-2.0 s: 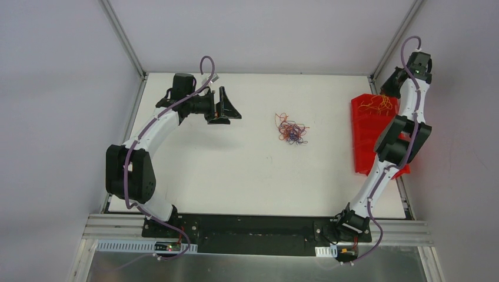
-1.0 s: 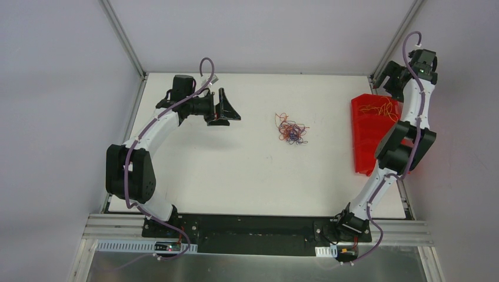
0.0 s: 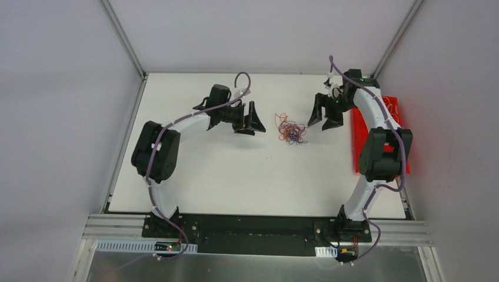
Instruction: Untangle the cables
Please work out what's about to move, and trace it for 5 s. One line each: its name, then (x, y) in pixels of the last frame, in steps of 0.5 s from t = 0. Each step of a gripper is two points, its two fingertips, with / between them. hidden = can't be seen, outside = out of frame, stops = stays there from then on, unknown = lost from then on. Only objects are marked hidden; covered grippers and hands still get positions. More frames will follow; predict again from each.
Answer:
orange cable: (286, 126) (283, 121) (279, 115) (265, 106) (238, 95) (205, 76) (198, 102) (211, 132) (215, 139) (212, 139) (201, 138)
dark brown cable: (293, 132) (292, 134) (290, 135) (286, 135) (279, 135) (277, 142) stops
tangle of purple, dark and orange cables: (293, 132) (293, 134) (293, 135) (294, 137) (295, 139) (297, 142) stops
robot's left gripper: (255, 132)/(265, 129) (272, 121)/(278, 117) (278, 125)/(278, 125) (242, 86)/(242, 86) (202, 54)/(202, 54) (156, 12)/(156, 12) (159, 35)/(159, 35) (173, 112)/(182, 110) (235, 140)/(238, 151) (252, 148)/(252, 149) (223, 122)/(223, 122)
robot's right gripper: (310, 124)/(323, 128) (297, 128)/(308, 130) (299, 134)/(301, 134) (304, 130)/(304, 130) (312, 136)/(312, 136) (323, 143)/(323, 143) (320, 137)/(320, 137) (297, 124)/(305, 122) (278, 135)/(284, 136) (270, 146)/(275, 147) (272, 148)/(275, 148)

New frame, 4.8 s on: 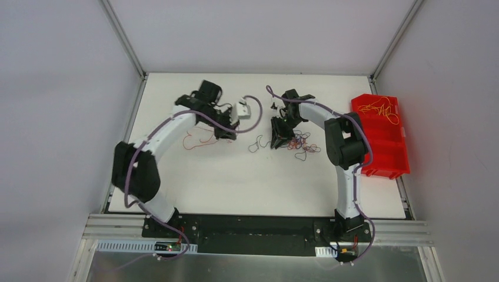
orange cable: (204, 139) (193, 136) (181, 138) (182, 136) (182, 135) (195, 126) (208, 131) (233, 126) (240, 135) (241, 137) (241, 139)
dark brown cable: (274, 143) (282, 146) (283, 146) (283, 146) (283, 146) (283, 146) (284, 145) (288, 144) stops
robot's left gripper: (237, 138)/(237, 138) (209, 121)/(209, 121) (177, 124)/(193, 127) (165, 118)/(175, 131) (174, 130)/(174, 130) (189, 116)/(189, 116) (208, 117)/(208, 117) (238, 99)/(238, 99) (251, 103)/(251, 103) stops
robot's right gripper: (272, 148)/(275, 148) (269, 148)/(274, 149) (266, 143)/(272, 143) (266, 144)/(272, 144) (266, 144)/(273, 144) (266, 144)/(272, 144) (265, 139)/(276, 137) (247, 112)/(256, 92) (238, 123)/(247, 102) (258, 132)/(268, 105) (237, 128)/(244, 103)

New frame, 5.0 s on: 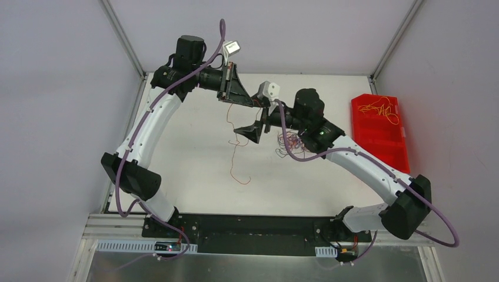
orange cable: (241, 139) (244, 131) (248, 123) (252, 116) (267, 115) (294, 108) (346, 115) (378, 118) (384, 121) (380, 119) (375, 120)
robot's left gripper: (255, 103)/(255, 103) (257, 95)/(257, 95) (257, 83)/(257, 83) (222, 81)/(222, 81) (257, 123)/(257, 123) (242, 109)/(251, 104) (225, 95)/(231, 87) (229, 102)/(236, 96) stops
robot's right gripper: (234, 129)/(241, 104) (223, 118)/(236, 96) (232, 121)/(234, 118) (254, 110)/(254, 110) (257, 88)/(257, 88) (288, 79)/(288, 79) (344, 93)/(344, 93) (394, 89)/(394, 89) (385, 117)/(385, 117) (373, 110)/(373, 110) (369, 115)/(369, 115)

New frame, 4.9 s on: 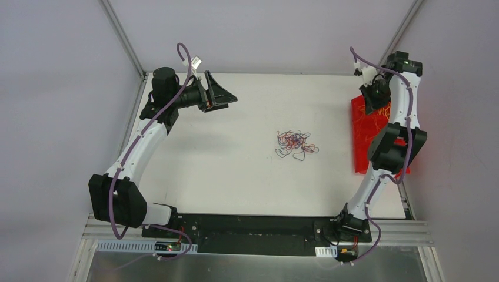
dark brown cable: (289, 144) (289, 144) (289, 144) (289, 144) (289, 144) (289, 144) (289, 144) (289, 144) (290, 145) (283, 138) (268, 110)
robot's left gripper: (229, 103)/(237, 98) (229, 104)/(237, 98) (229, 104)/(237, 98) (229, 105)/(237, 99) (229, 106)/(237, 100) (228, 109)/(237, 103) (223, 118)/(236, 112) (237, 130)/(250, 127) (280, 143)/(287, 140) (278, 140)/(278, 140) (247, 83)/(247, 83)
robot's right gripper: (367, 114)/(367, 114) (380, 114)/(380, 114) (392, 114)/(392, 114) (369, 117)/(369, 117) (378, 118)/(378, 118) (376, 120)/(388, 119) (356, 110)/(374, 109) (310, 122)/(322, 123) (297, 133)/(304, 134) (298, 136)/(300, 136) (301, 137)/(303, 137)

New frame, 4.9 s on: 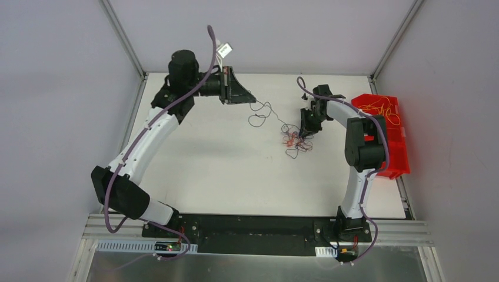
dark brown cable: (270, 118) (261, 86) (267, 108) (276, 136) (311, 142) (360, 145) (385, 144) (391, 139) (382, 147) (379, 152) (377, 157)
robot's left gripper: (256, 99)/(256, 99) (235, 60)/(235, 60) (254, 97)/(254, 97) (270, 119)/(270, 119) (263, 113)/(266, 117) (250, 122)/(258, 123) stops
robot's right gripper: (300, 136)/(302, 136) (299, 138)/(305, 138) (293, 116)/(304, 103) (269, 131)/(271, 121) (295, 127)/(295, 127) (364, 129)/(364, 129) (389, 133)/(389, 133) (393, 111)/(393, 111) (382, 136)/(382, 136) (384, 142)/(384, 142) (380, 149)/(383, 142)

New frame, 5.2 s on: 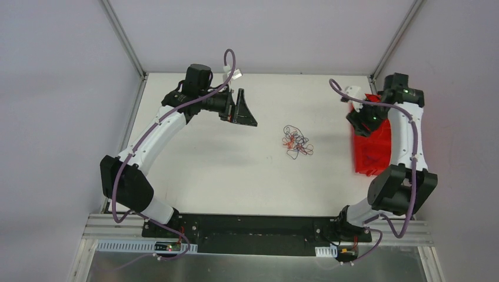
tangle of purple, dark and orange cables: (297, 142) (297, 142) (289, 146) (265, 148) (255, 152) (250, 152) (248, 154) (247, 152) (250, 137) (250, 132) (264, 135)
robot's left gripper: (248, 121)/(258, 123) (238, 119)/(249, 117) (240, 127)/(247, 124) (254, 140)/(262, 138) (253, 142)/(253, 142) (246, 153)/(246, 153) (245, 155)/(245, 155) (241, 156)/(241, 156) (226, 162)/(226, 162) (213, 164)/(213, 164) (225, 132)/(232, 139)
robot's right gripper: (356, 134)/(362, 124) (297, 137)/(306, 132) (285, 142)/(285, 142) (262, 137)/(262, 137) (256, 139)/(261, 139) (260, 135)/(266, 135) (254, 142)/(261, 141) (262, 137)/(262, 137) (302, 88)/(302, 88) (308, 81)/(308, 81) (271, 112)/(271, 112)

